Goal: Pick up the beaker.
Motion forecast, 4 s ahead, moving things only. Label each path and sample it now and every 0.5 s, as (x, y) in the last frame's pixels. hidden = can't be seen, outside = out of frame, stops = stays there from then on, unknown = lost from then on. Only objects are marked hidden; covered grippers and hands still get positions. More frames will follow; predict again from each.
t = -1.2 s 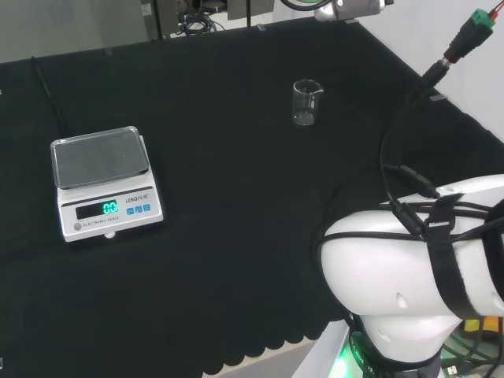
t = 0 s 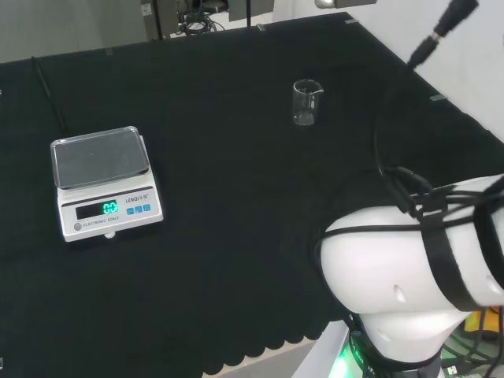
robot's hand: outside outside (289, 30) (297, 50) (296, 66) (299, 79) (300, 83) (306, 98) (306, 104)

